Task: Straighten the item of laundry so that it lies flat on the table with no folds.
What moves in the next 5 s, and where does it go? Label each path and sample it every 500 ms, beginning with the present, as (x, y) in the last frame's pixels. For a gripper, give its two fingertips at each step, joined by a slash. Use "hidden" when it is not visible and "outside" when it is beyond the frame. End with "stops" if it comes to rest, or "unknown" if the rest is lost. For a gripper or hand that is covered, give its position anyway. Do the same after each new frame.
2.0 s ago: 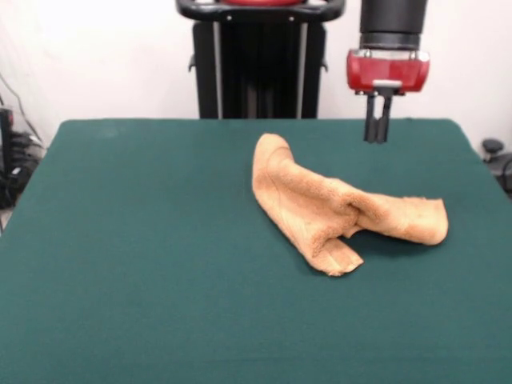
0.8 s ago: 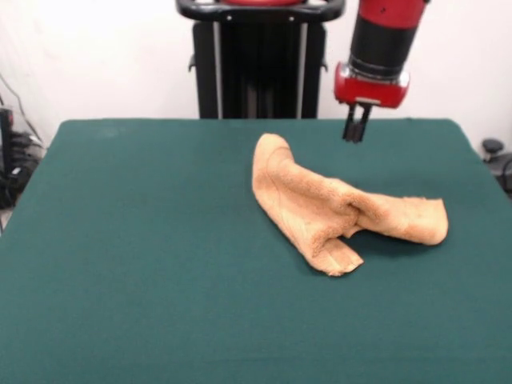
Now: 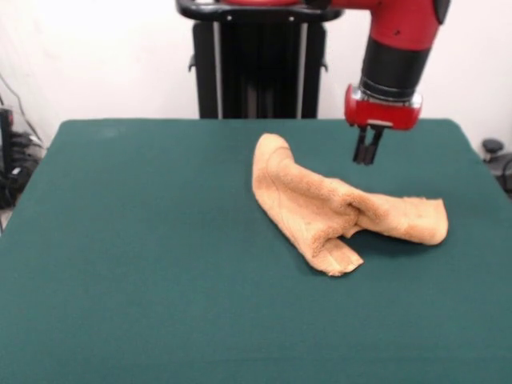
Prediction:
gripper: (364, 165)/(364, 165) (357, 177)/(357, 177) (313, 210)/(313, 210) (311, 237)/(311, 237) (323, 239)/(323, 239) (319, 239)/(319, 239) (318, 252)/(318, 252) (329, 258)/(329, 258) (335, 268)/(335, 268) (338, 275)/(338, 275) (363, 281)/(331, 275)

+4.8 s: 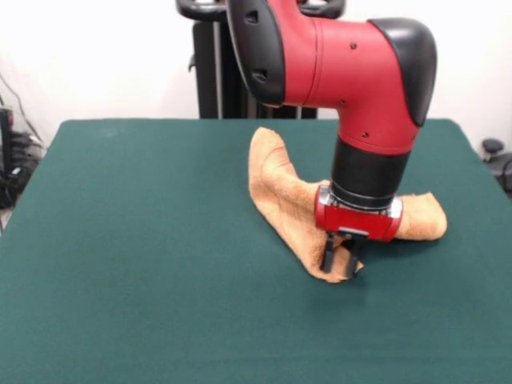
gripper: (344, 277)/(336, 275) (363, 281)/(331, 275) (363, 281)/(331, 275) (350, 279)/(336, 276) (341, 278)/(341, 278) (341, 278)/(341, 278) (341, 285)/(341, 285) (341, 281)/(341, 281) (332, 199)/(332, 199) (314, 128)/(314, 128) (309, 155)/(309, 155)

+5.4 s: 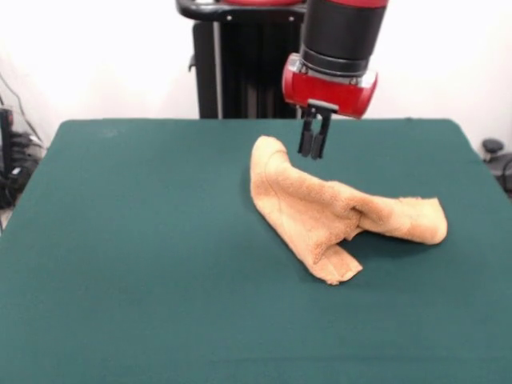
gripper: (310, 156)/(310, 156) (304, 143)/(304, 143) (301, 145)/(301, 145) (284, 145)/(284, 145) (266, 147)/(266, 147) (268, 148)/(268, 148) (281, 153)/(255, 147) (284, 154)/(257, 148) (299, 168)/(273, 164) (309, 185)/(284, 182) (310, 186)/(285, 183)

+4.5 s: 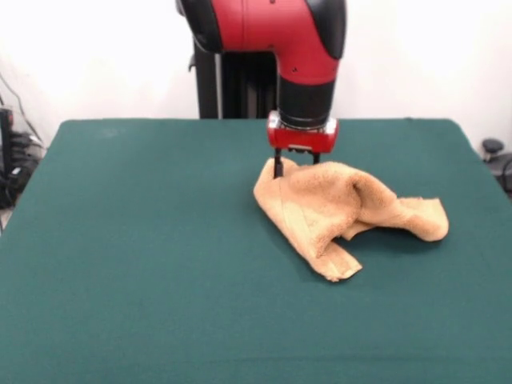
gripper: (308, 184)/(284, 181) (310, 186)/(285, 183) (303, 185)/(290, 183) (313, 184)/(301, 183) (317, 174)/(291, 171) (306, 157)/(281, 152) (307, 158)/(281, 154) (299, 163)/(298, 163) (301, 171)/(301, 171) (300, 168)/(300, 168) (297, 146)/(297, 146)

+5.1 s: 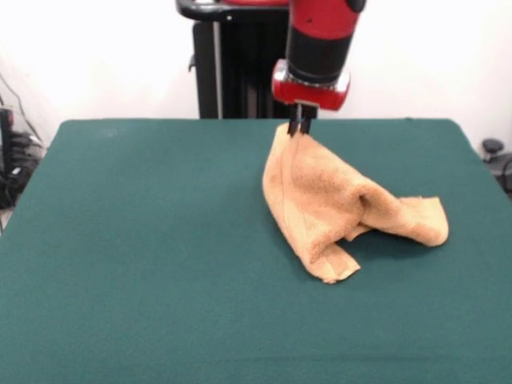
orange towel: (338, 201) (340, 172) (329, 139) (309, 113) (270, 108) (209, 105) (169, 102) (222, 111) (274, 130) (236, 152) (175, 156)
gripper: (299, 139)/(299, 139) (314, 92)/(314, 92) (330, 39)/(330, 39) outside outside outside outside outside outside (233, 14)/(233, 14) (144, 29)/(144, 29)

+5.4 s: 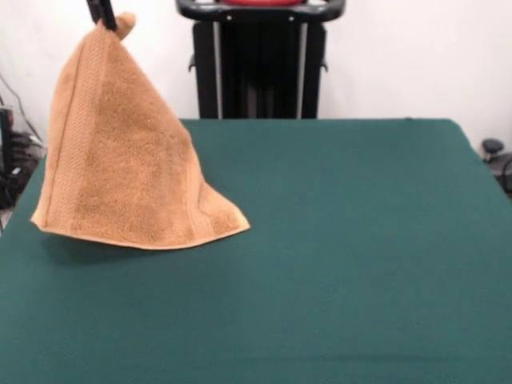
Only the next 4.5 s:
orange towel: (126, 160) (130, 162) (156, 166) (254, 182) (296, 195) (322, 211) (315, 221) (227, 190) (131, 178) (108, 195)
gripper: (107, 29)/(107, 29) (120, 32)/(120, 32) (195, 41)/(195, 41) (300, 71)/(300, 71) (361, 96)/(361, 96) (411, 142)/(411, 142) (394, 159)/(394, 159) (203, 75)/(203, 75) (134, 33)/(134, 33) (117, 71)/(117, 71)

